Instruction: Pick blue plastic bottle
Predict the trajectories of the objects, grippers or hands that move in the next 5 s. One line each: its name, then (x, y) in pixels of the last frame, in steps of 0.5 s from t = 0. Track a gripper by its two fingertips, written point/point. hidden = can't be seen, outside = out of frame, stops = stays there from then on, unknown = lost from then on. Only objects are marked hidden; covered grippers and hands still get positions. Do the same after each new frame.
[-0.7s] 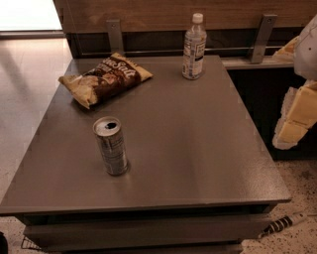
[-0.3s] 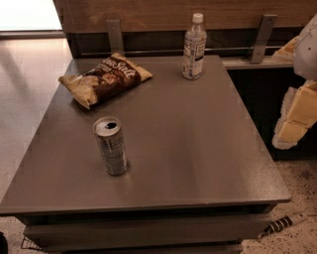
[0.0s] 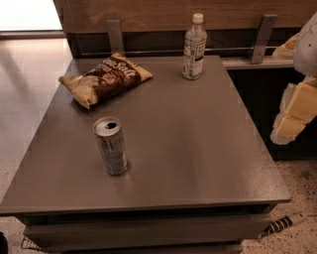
robot gripper: (278, 140)/(274, 54) (266, 119)/(284, 51) (249, 92)/(281, 38) (229, 64)/(266, 20) (216, 53)/(251, 12) (213, 53)/(248, 16) (207, 53)/(241, 21) (200, 53)/(232, 28) (193, 53)/(223, 35) (182, 54)/(204, 41) (180, 52)/(190, 44)

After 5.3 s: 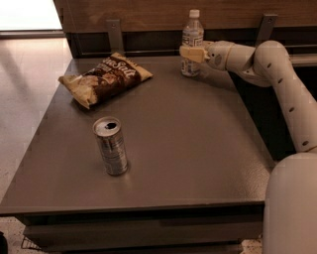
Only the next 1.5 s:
clear plastic bottle with blue label: (192, 45) (191, 45) (191, 40) (191, 35)
robot gripper: (181, 51)/(186, 44) (180, 51)/(185, 45) (180, 46)/(185, 40) (180, 42)/(185, 35)

